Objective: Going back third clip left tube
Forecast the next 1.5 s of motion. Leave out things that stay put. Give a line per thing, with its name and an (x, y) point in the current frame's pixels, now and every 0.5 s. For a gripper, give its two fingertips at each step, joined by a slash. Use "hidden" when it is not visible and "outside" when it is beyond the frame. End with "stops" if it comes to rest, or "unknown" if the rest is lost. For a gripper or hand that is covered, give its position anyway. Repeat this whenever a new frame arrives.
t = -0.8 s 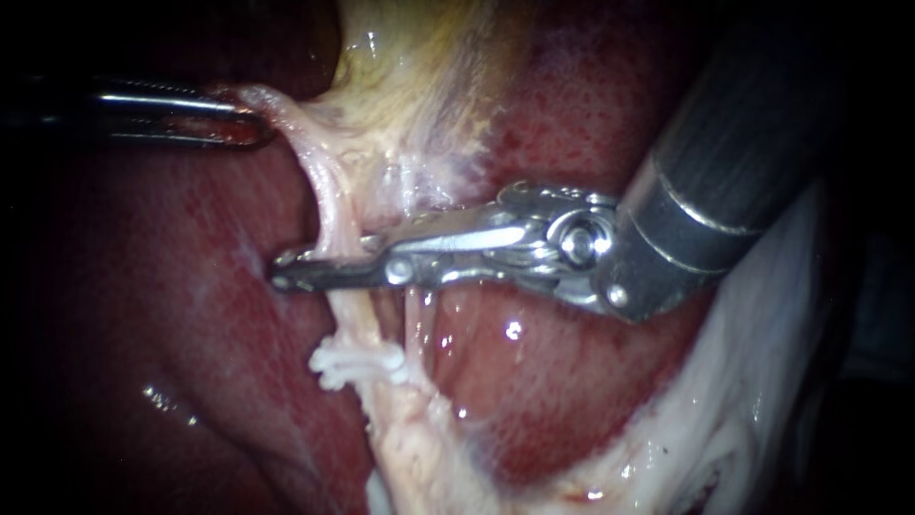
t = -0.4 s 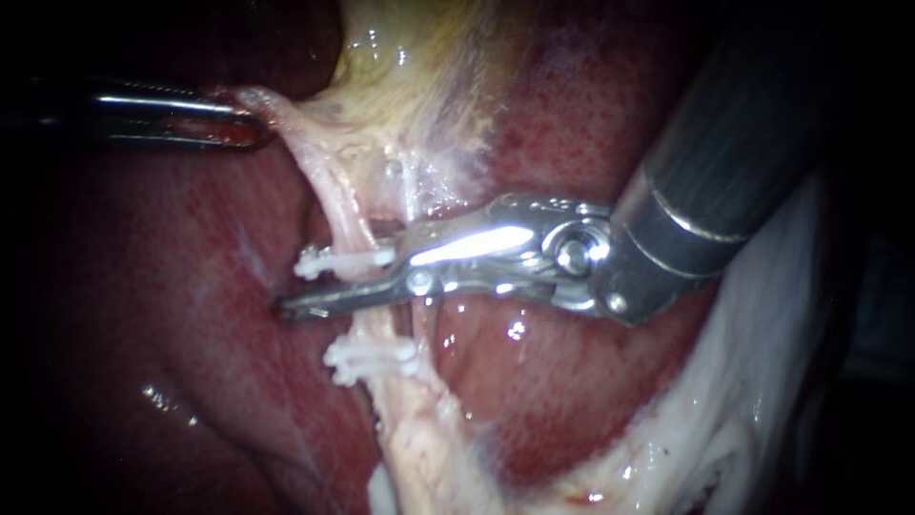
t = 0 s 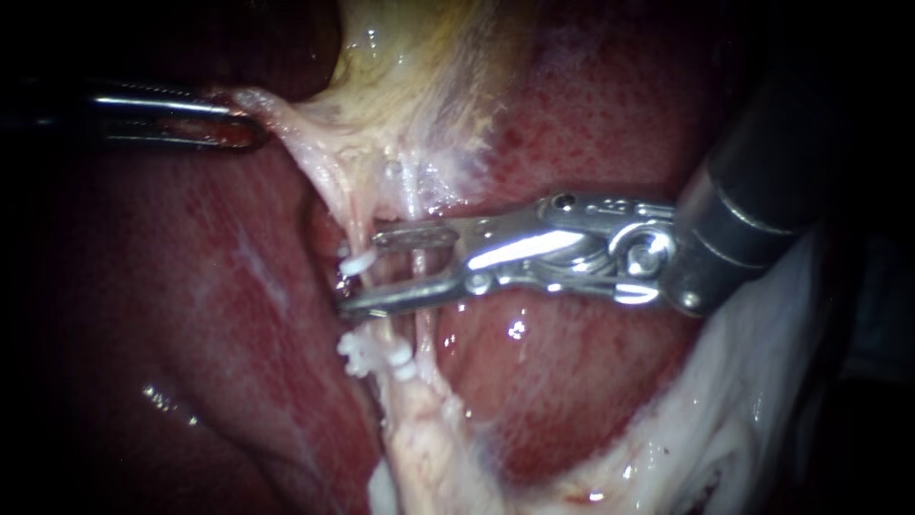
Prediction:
thick pale tube (cystic duct): (366, 270) (359, 270) (371, 275) (383, 280)
left gripper: (257, 113)/(263, 137) (256, 113)/(262, 137) (271, 121)/(277, 144) (287, 130)/(291, 152)
right gripper: (347, 237)/(337, 308) (443, 236)/(437, 329) (487, 240)/(485, 335) (531, 244)/(533, 341)

